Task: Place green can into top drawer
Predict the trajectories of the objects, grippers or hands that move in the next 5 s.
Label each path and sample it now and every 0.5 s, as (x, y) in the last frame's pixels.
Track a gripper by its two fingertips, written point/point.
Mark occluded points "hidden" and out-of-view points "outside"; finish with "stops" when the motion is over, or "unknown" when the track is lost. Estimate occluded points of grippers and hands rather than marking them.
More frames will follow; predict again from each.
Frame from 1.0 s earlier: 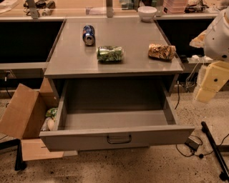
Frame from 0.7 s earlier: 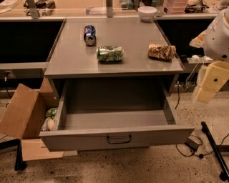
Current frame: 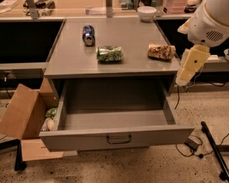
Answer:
green can: (110, 54) (110, 54) (110, 54) (110, 54) (110, 54) (110, 54) (109, 54) (107, 54) (104, 55) (101, 58) (102, 61)
robot gripper with yellow fingers: (181, 83)/(179, 30) (158, 66)/(157, 22) (148, 63)/(148, 22) (138, 62)/(139, 25) (127, 62)/(131, 29) (118, 61)/(123, 34) (115, 62)/(117, 42) (111, 62)/(113, 47) (109, 62)/(110, 48) (107, 65)/(107, 49) (108, 68)/(108, 51)

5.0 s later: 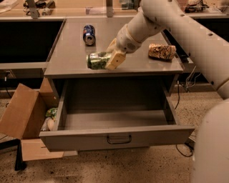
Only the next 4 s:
green can: (102, 61) (106, 76) (111, 91) (110, 94) (112, 99) (116, 105) (120, 111) (122, 109) (125, 107)
robot gripper with yellow fingers: (108, 68)/(108, 51) (113, 84)/(111, 67) (118, 99)/(114, 82) (117, 102)/(113, 84) (119, 107)/(116, 90) (121, 113)/(120, 98) (124, 119)/(125, 105) (126, 117)/(128, 102) (127, 116)/(131, 96)

